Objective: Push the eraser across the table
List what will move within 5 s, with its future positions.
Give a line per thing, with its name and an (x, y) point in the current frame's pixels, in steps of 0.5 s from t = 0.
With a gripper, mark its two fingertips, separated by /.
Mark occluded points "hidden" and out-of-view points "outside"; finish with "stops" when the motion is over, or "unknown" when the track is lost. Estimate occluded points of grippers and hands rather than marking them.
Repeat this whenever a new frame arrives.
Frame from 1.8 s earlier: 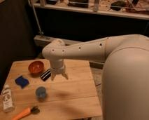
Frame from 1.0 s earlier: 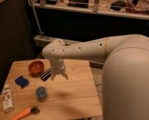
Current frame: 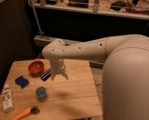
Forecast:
robot's right gripper: (53, 79)/(67, 77) (51, 76)/(66, 74) (39, 68)/(54, 64) (42, 66)/(49, 64) (45, 65)/(46, 65) (44, 64)/(45, 64) (42, 65)/(43, 64) (42, 68)/(43, 68) (39, 73)/(40, 72) (35, 76)/(36, 75) (37, 80)/(38, 80)

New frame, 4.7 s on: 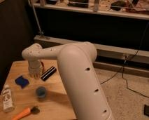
black and white striped eraser: (48, 74) (48, 74) (48, 74) (49, 74) (49, 74) (49, 73) (51, 71) (52, 69) (53, 68) stops
robot's right gripper: (36, 78)/(37, 78) (37, 81)/(38, 80) (38, 81)/(39, 80) (40, 80)/(41, 80) (40, 80)/(41, 79) (40, 79)/(41, 79) (43, 78)/(44, 78) (51, 73)/(52, 72) (54, 71)/(55, 71) (49, 73)/(50, 72) (45, 77)/(46, 76)

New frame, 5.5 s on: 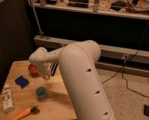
black and white striped eraser: (54, 68) (54, 68) (54, 68) (53, 68) (53, 68) (53, 68) hidden hidden hidden (54, 65) (54, 65)
robot's right gripper: (46, 79)/(47, 78) (49, 77)/(50, 77) (49, 76)/(50, 76) (48, 76)/(49, 76) (48, 77)/(49, 76) (48, 76)/(49, 76) (53, 70)/(54, 69) (62, 57)/(63, 56) (65, 48)/(65, 48) (49, 58)/(50, 58) (47, 72)/(48, 72)

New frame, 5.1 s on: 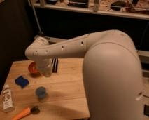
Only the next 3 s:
robot's right gripper: (48, 76)/(49, 76) (54, 89)/(55, 88) (62, 79)/(63, 79) (59, 74)/(60, 73) (56, 72)/(57, 72) (54, 71)/(55, 71) (52, 73)/(53, 72)

